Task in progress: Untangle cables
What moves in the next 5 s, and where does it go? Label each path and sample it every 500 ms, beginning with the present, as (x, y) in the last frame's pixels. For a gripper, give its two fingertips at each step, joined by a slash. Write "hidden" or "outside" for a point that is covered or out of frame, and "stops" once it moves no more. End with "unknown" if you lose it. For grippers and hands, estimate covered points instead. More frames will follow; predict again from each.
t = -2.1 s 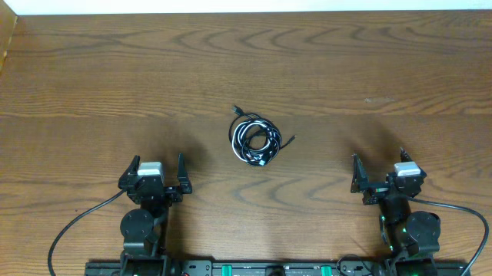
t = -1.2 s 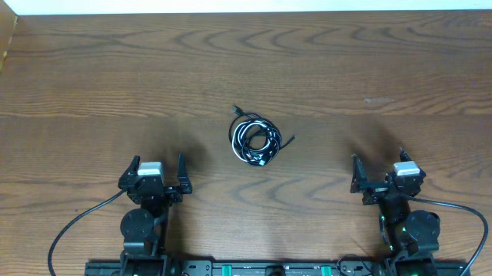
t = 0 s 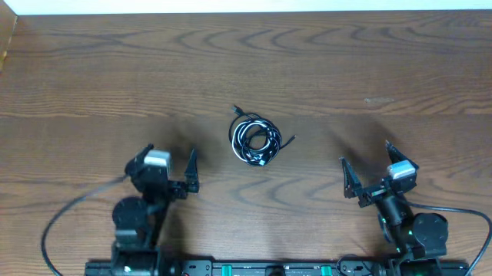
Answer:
black cable: (258, 138) (258, 138) (258, 138) (258, 138) (259, 138) (261, 138) (263, 138) (269, 127) (276, 115) (276, 116) (268, 117)
white cable: (252, 140) (252, 140) (252, 140) (252, 140) (254, 140) (256, 140) (258, 140) (265, 111) (276, 73) (278, 56) (269, 52)
robot's left gripper: (154, 146)/(194, 152) (171, 104)/(208, 110) (201, 124)/(223, 126) (223, 143)/(232, 141) (229, 138)/(236, 137) (235, 145)/(239, 144) (238, 148)/(239, 148) (257, 94)/(258, 94) (276, 44)/(277, 44) (274, 0)/(274, 0) outside
robot's right gripper: (344, 159)/(384, 146) (339, 138)/(379, 123) (318, 130)/(346, 119) (317, 130)/(338, 124) (318, 130)/(340, 124) (319, 131)/(342, 125) (319, 131)/(342, 125) (314, 118)/(335, 114) (310, 104)/(329, 101) (301, 107)/(318, 104) (289, 109)/(305, 107)

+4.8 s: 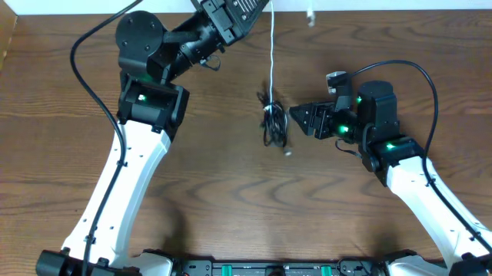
black cable: (274, 120) (258, 112) (263, 110) (257, 126) (254, 132) (248, 122) (240, 114) stops
white cable: (275, 51) (261, 54) (264, 55) (259, 59) (255, 64) (251, 69) (248, 68) (224, 93) (205, 107) (201, 107) (200, 105)
robot's left gripper: outside outside outside outside outside outside outside (207, 55)/(208, 54) (151, 101)/(176, 91) (209, 84)/(229, 84) (236, 101)/(250, 103)
robot's right gripper: (290, 110)/(307, 108) (284, 112)/(300, 110) (273, 114)/(287, 112) (272, 108)/(286, 106) (258, 113)/(269, 110) (258, 112)/(269, 115) (256, 114)/(267, 118) (280, 114)/(292, 119) (279, 115)/(294, 121) (287, 113)/(303, 120) (289, 114)/(304, 120)

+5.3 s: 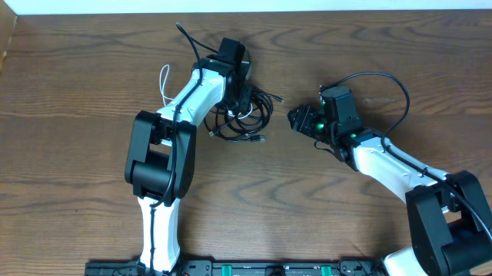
black cable: (241, 112) (245, 109) (249, 105) (253, 102) (274, 104) (310, 120) (305, 123) (311, 126) (316, 129) stops
white cable: (200, 105) (208, 104) (215, 103) (223, 103) (235, 107) (256, 100) (257, 92) (273, 105) (289, 119) stops
robot's left gripper: (235, 104)/(246, 106) (238, 110)/(239, 110) (243, 85)/(244, 85) (243, 90)/(245, 90) (267, 94)/(268, 94) (228, 81)/(229, 80) (214, 47)/(215, 47) outside (247, 88)/(271, 100) (271, 105)/(284, 117) (299, 117)/(306, 129)
robot's right gripper: (289, 114)/(305, 121) (288, 113)/(304, 120) (274, 106)/(288, 109) (268, 104)/(280, 105) (278, 107)/(279, 108) (328, 126)/(328, 126) (332, 134)/(332, 134) (338, 136)/(338, 136) stops

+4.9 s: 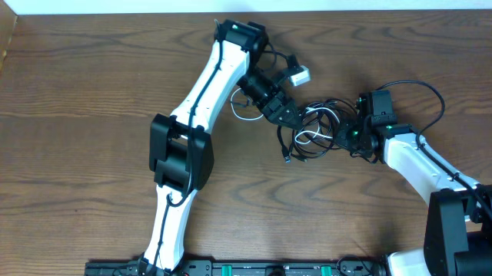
black cable: (316, 129) (316, 129) (315, 128) (312, 125) (308, 125) (303, 131) (298, 130) stops
white cable: (289, 119) (289, 119) (288, 117) (283, 101) (278, 85) (275, 69) (273, 53) (274, 52) (274, 52) stops
robot's left gripper: (293, 116)/(301, 127) (305, 122)/(310, 134) (312, 135)/(314, 141) (295, 108)/(296, 108) (281, 34)/(282, 35) outside outside outside outside outside outside
robot's right gripper: (337, 137)/(338, 137) (336, 137)/(338, 138) (336, 137)/(337, 138) (335, 137)/(337, 138) (335, 138)/(337, 139) (323, 135)/(343, 144) (314, 109)/(340, 113) (281, 110)/(300, 97) (272, 107)/(288, 94) (287, 115)/(300, 100) (274, 120)/(290, 101)

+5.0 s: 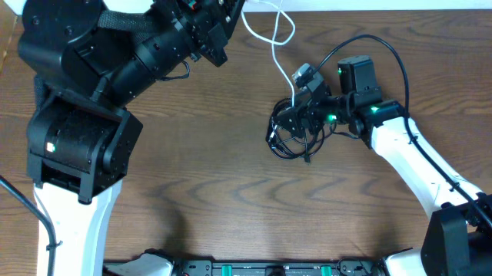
white cable: (277, 49) (281, 49) (293, 50) (313, 57) (339, 77) (406, 117) (417, 137) (413, 144) stops
robot's left gripper: outside outside outside outside (339, 20)/(340, 21) (380, 77)/(411, 89) (301, 67)/(332, 71) (260, 32)/(299, 44) stops
robot's right gripper: (275, 119)/(292, 101) (277, 116)/(291, 100) (307, 81)/(307, 81) (338, 52)/(338, 52) (372, 68)/(372, 68) (432, 96)/(433, 96) (417, 111)/(418, 111) (394, 130)/(415, 137) (396, 131)/(416, 137) (399, 122)/(419, 129) (396, 129)/(420, 130)

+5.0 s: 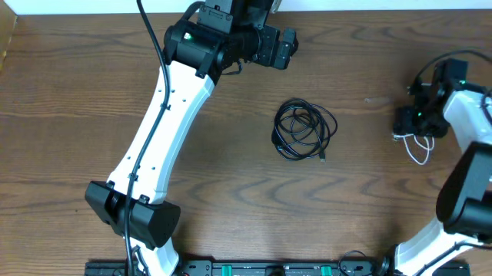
white cable: (416, 143) (417, 145) (443, 102) (466, 71) (457, 22) (454, 45) stops
robot's left gripper: (258, 32)/(296, 45) (258, 32)/(296, 45) (258, 31)/(296, 45) (259, 27)/(297, 41) (257, 24)/(296, 38) (257, 24)/(296, 38) (257, 24)/(295, 40) (232, 39)/(270, 50) (197, 42)/(235, 44) (190, 45)/(229, 44) (195, 68)/(231, 65)
robot's right gripper: (396, 129)/(420, 130) (405, 134)/(405, 134) (459, 75)/(459, 75) outside (481, 21)/(483, 23) (452, 62)/(478, 85) (479, 39)/outside (412, 61)/(453, 77) (360, 70)/(400, 76) (344, 79)/(381, 83) (338, 81)/(375, 85)

